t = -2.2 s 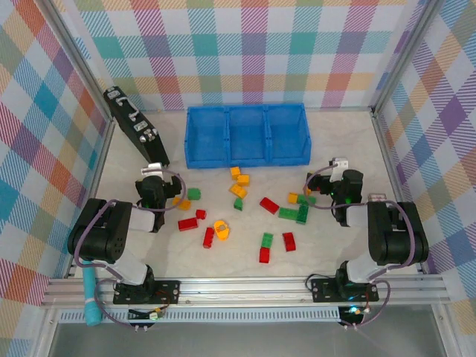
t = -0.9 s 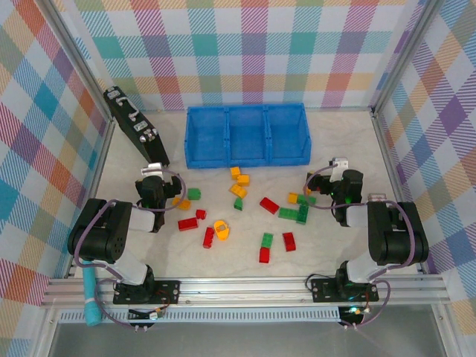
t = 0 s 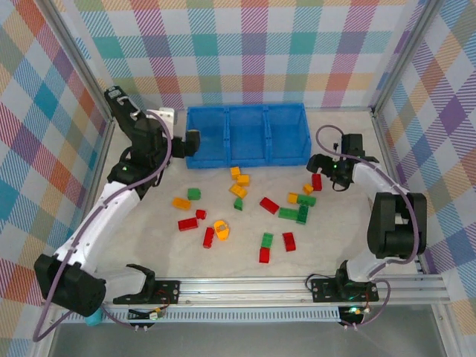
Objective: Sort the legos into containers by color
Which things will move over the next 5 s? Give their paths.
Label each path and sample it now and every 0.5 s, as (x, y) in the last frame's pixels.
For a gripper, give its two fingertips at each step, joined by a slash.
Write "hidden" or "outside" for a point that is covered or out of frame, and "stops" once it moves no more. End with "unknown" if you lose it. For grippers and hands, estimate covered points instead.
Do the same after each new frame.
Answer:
red rectangular brick: (317, 181) (317, 183) (319, 184) (318, 180) (306, 156) (296, 138) (291, 144) (287, 142) stops
robot's left gripper: (163, 129)/(193, 132) (169, 136)/(198, 146) (170, 138)/(199, 151) (170, 137)/(199, 149) (166, 136)/(195, 149) (164, 135)/(193, 149) (166, 133)/(195, 147) (169, 134)/(197, 148) (171, 137)/(199, 150) (168, 136)/(197, 150) (167, 137)/(195, 152)
robot's right gripper: (311, 167)/(333, 177) (309, 179)/(327, 187) (312, 178)/(325, 183) (317, 180)/(324, 183) (311, 155)/(318, 156) (291, 128)/(298, 127) (286, 141)/(293, 140) (282, 139)/(289, 137) (278, 137)/(290, 134) (286, 125)/(301, 122) (297, 178)/(318, 179)

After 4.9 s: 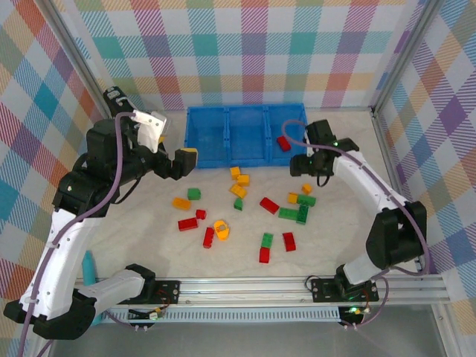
small yellow brick: (307, 189) (307, 189) hidden hidden (299, 161) hidden hidden hidden (247, 143) stops
robot's left gripper: (166, 136)/(195, 151) (169, 138)/(197, 153) (170, 139)/(198, 154) (170, 140)/(197, 155) (164, 141)/(193, 157) (164, 140)/(193, 156) (167, 148)/(195, 163) (167, 150)/(195, 164) (166, 152)/(194, 166) (164, 153)/(192, 169) (166, 154)/(193, 170)
robot's right gripper: (296, 170)/(317, 170) (297, 185)/(317, 187) (300, 191)/(313, 192) (300, 184)/(308, 185) (275, 132)/(284, 131) (250, 130)/(258, 128) (242, 136)/(249, 133) (241, 142)/(250, 137) (238, 137)/(250, 130) (270, 140)/(289, 134) (297, 200)/(315, 182)

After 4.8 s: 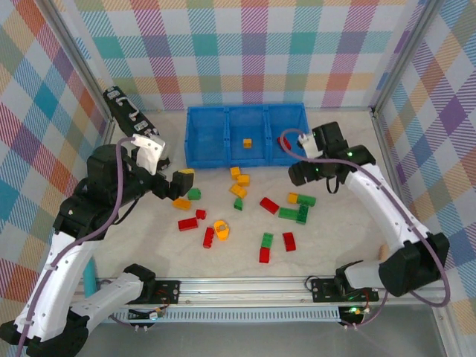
green rectangular brick: (306, 200) hidden hidden (306, 200) (308, 200) (309, 201) (286, 181) (257, 157) (225, 137) hidden hidden
robot's left gripper: (165, 154)/(192, 171) (166, 156)/(193, 173) (168, 157)/(194, 174) (171, 157)/(197, 173) (175, 157)/(200, 172) (175, 157)/(201, 172) (173, 156)/(199, 171) (170, 155)/(197, 171) (160, 153)/(189, 169) (153, 153)/(183, 168) (156, 153)/(186, 168)
robot's right gripper: (295, 175)/(317, 165) (299, 209)/(311, 188) (300, 201)/(311, 184) (299, 199)/(309, 187) (301, 199)/(309, 190) (304, 203)/(310, 195) (308, 198)/(311, 194) (278, 173)/(281, 170) (222, 140)/(224, 136) (208, 142)/(210, 138) (206, 151)/(208, 146)

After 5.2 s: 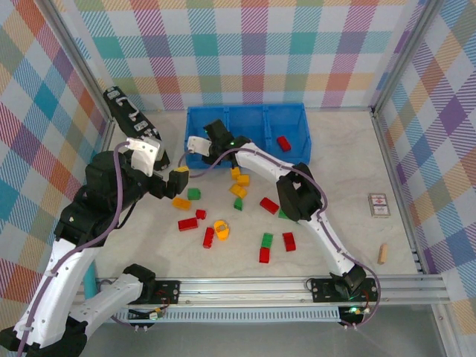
dark green brick: hidden hidden hidden (303, 213) (303, 213) (302, 209) (302, 199) (292, 178) (257, 126) hidden hidden
robot's left gripper: (156, 153)/(185, 168) (151, 150)/(182, 165) (150, 150)/(181, 165) (146, 153)/(177, 170) (143, 153)/(175, 170) (142, 153)/(174, 170) (141, 153)/(174, 170) (137, 154)/(171, 170) (134, 152)/(168, 168) (139, 151)/(172, 167) (140, 151)/(173, 167)
robot's right gripper: (206, 155)/(207, 149) (206, 156)/(209, 143) (245, 145)/(262, 131) (303, 207)/(319, 212) (297, 205)/(313, 214) (299, 207)/(314, 215) (305, 210)/(312, 214) (293, 167)/(301, 169) (235, 116)/(243, 114) (203, 127)/(209, 122) (198, 142)/(204, 135)

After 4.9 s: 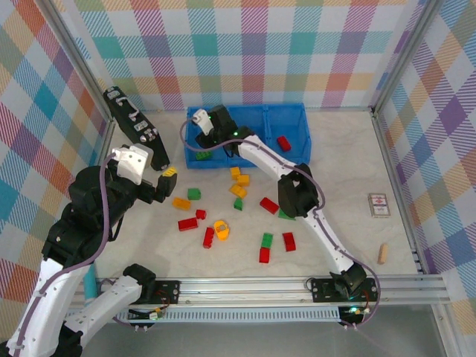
robot's left gripper: (139, 151)/(173, 167) (145, 146)/(178, 162) (168, 133)/(198, 144) (164, 122)/(194, 126) (164, 123)/(194, 126) (165, 123)/(195, 127) (163, 123)/(193, 126) (163, 123)/(192, 127) (161, 125)/(191, 128) (158, 125)/(187, 128) (155, 126)/(185, 128)
robot's right gripper: (198, 138)/(204, 132) (196, 147)/(204, 138) (208, 127)/(219, 116) (269, 177)/(286, 173) (285, 216)/(307, 221) (278, 216)/(302, 223) (276, 213)/(298, 216) (279, 214)/(299, 216) (282, 214)/(298, 215) (256, 154)/(271, 150) (219, 127)/(231, 119)

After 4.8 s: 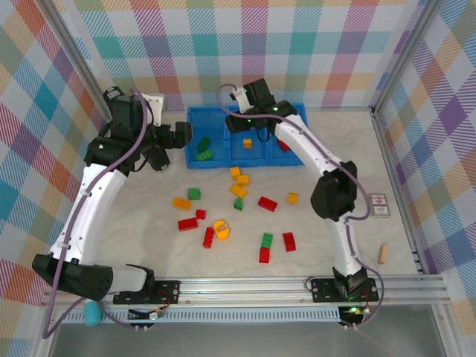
green rectangular brick: hidden (213, 134) hidden hidden hidden hidden (219, 147) stops
robot's right gripper: (230, 124)/(244, 117) (210, 139)/(219, 128) (202, 153)/(207, 139) (203, 155)/(208, 136) (221, 148)/(236, 130) (286, 179)/(309, 183) (282, 196)/(302, 204) (286, 201)/(302, 207) (289, 202)/(303, 206) (291, 203)/(303, 205) (287, 185)/(301, 186)

